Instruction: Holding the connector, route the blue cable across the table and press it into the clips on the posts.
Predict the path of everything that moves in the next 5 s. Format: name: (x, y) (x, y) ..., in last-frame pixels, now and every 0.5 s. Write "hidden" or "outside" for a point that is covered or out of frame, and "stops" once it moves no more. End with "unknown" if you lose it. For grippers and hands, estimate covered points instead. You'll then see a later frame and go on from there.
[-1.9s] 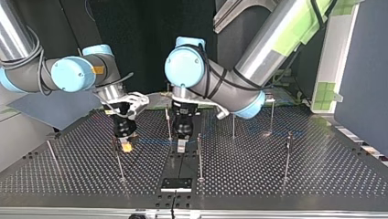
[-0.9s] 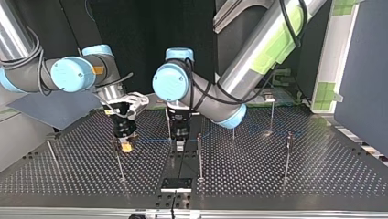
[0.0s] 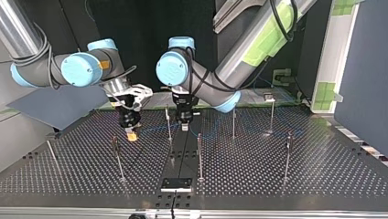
blue cable: (223, 123) (226, 121) (229, 115) (230, 114) (230, 115) (227, 118) (225, 120) (222, 120) (222, 120) (221, 119) (218, 120)
small cable connector: (136, 131) (141, 117) (145, 107) (144, 107) (145, 106) (140, 109) (136, 115) (131, 119) (128, 117) (123, 119) (115, 119)
robot's left gripper: (185, 130) (187, 119) (185, 107) (185, 107) (181, 108) (182, 113) (187, 126) (190, 122) (185, 117) (171, 106) (156, 100)
robot's right gripper: (136, 133) (140, 119) (145, 108) (144, 107) (145, 107) (140, 110) (136, 116) (131, 121) (128, 118) (125, 119) (116, 120)

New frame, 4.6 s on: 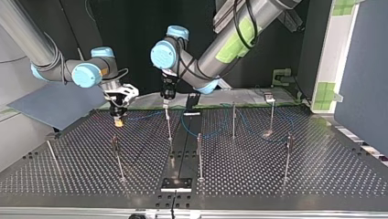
blue cable: (221, 119) (218, 120) (217, 120) (217, 120) (218, 120) (218, 120) (217, 121) (214, 122) (211, 123) (208, 125) (203, 127)
small cable connector: (122, 119) (113, 119) (111, 118) (113, 117) (118, 118) (117, 119) (112, 124) (104, 129) (96, 134) (88, 139) (78, 143)
robot's left gripper: (167, 104) (155, 100) (149, 107) (147, 111) (147, 118) (148, 119) (150, 121) (142, 127) (136, 133) (138, 147) (141, 151)
robot's right gripper: (123, 120) (114, 120) (109, 120) (113, 119) (118, 120) (118, 121) (112, 127) (103, 133) (93, 138) (88, 143) (79, 147)

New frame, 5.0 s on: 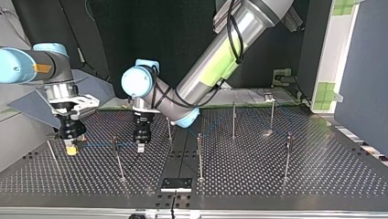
robot's left gripper: (141, 151) (138, 152) (136, 148) (138, 137) (129, 134) (134, 136) (141, 134) (151, 122) (165, 103) (175, 87) (184, 76)

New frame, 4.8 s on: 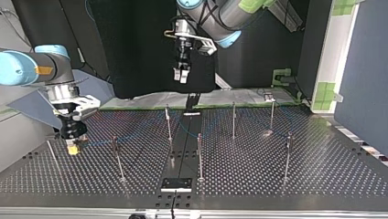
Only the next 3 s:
robot's left gripper: (181, 80) (191, 68) (203, 56) (213, 45) stops

